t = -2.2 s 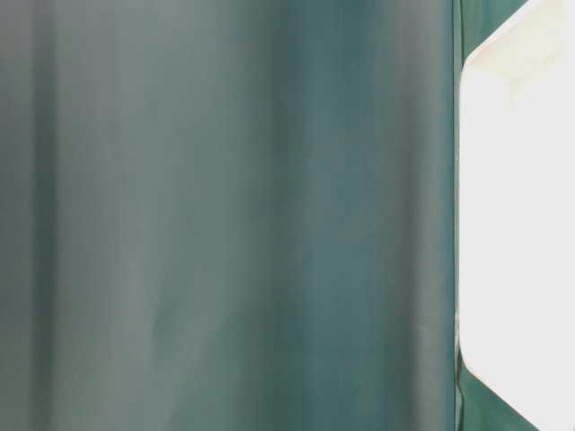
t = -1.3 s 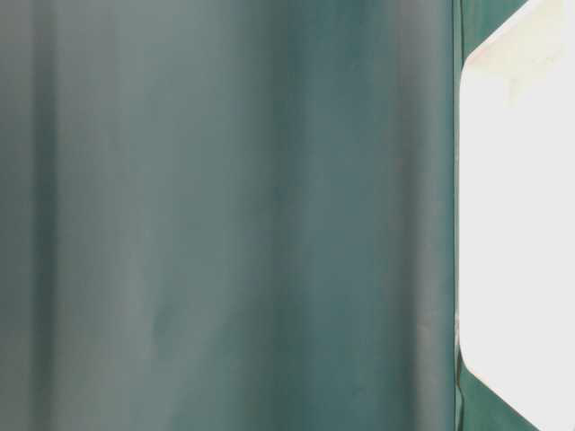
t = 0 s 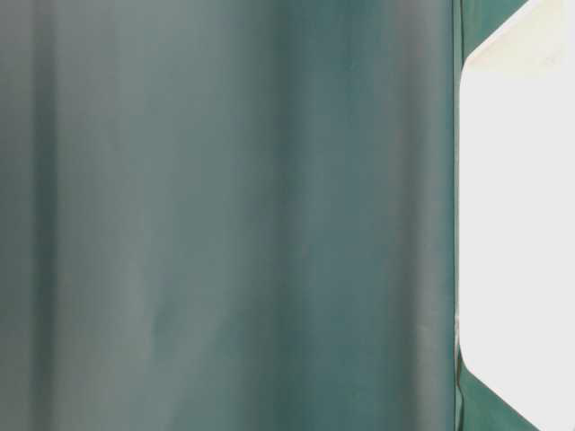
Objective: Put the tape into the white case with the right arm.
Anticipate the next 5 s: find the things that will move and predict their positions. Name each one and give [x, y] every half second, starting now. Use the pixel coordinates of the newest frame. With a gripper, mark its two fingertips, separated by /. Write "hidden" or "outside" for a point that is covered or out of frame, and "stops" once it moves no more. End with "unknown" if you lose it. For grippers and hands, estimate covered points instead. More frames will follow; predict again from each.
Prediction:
robot's right gripper: outside outside outside outside outside/[516, 53] outside outside outside outside outside outside

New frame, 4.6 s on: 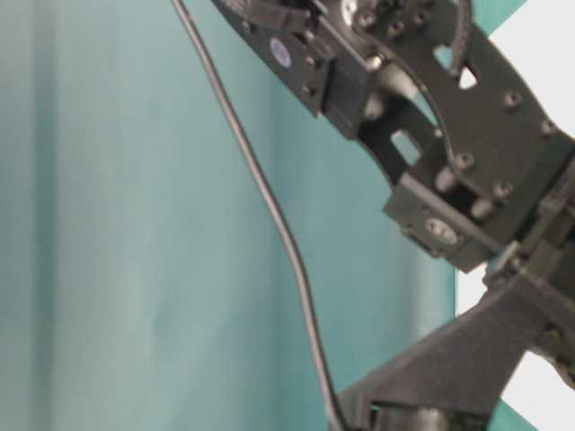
yellow tape roll: hidden hidden hidden [570, 399] [456, 360] [449, 311] [459, 299] [503, 297] [517, 296] stops
robot's right gripper: outside outside outside outside [467, 376]/[462, 371] [458, 323]/[454, 319] [471, 314]/[467, 310] [486, 332]/[455, 302] [480, 203]/[449, 187] [459, 36]/[435, 45] outside

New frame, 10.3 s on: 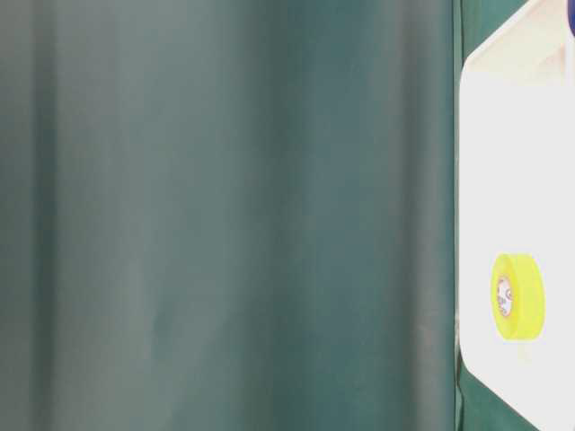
blue tape roll: [573, 11] [541, 51] [510, 75] [520, 94] [558, 99] stops
robot's right gripper: outside [573, 4]/[563, 14] [498, 74]/[491, 77] [516, 72]/[504, 78] [557, 56]/[508, 77] outside outside outside outside outside outside

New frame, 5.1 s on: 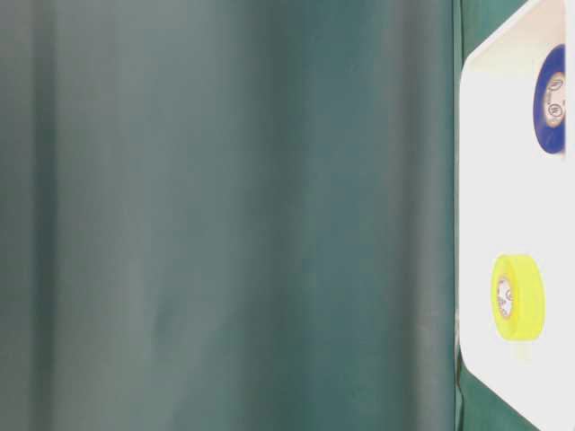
white tape roll: hidden hidden hidden hidden hidden hidden hidden hidden hidden [538, 234] [488, 204]
robot's right gripper: outside outside outside outside outside outside outside outside outside [566, 207]/[553, 210] [511, 197]/[503, 197]

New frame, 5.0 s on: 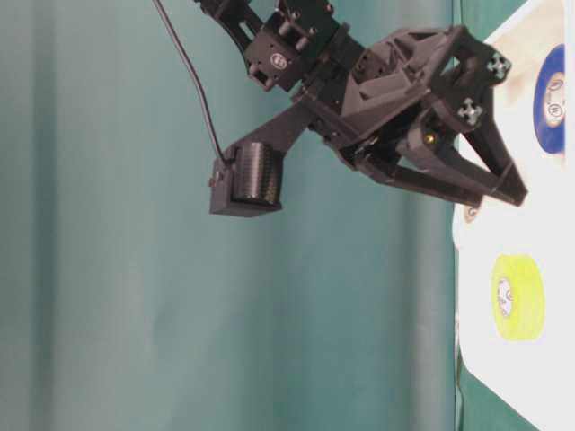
white tape roll: [488, 204] [510, 214] [532, 214] [554, 214] stops
robot's right gripper: [510, 198]/[502, 197] [533, 206]/[524, 206] [554, 206]/[508, 204] [490, 184]/[456, 174] [465, 69]/[435, 71] outside outside outside outside outside outside

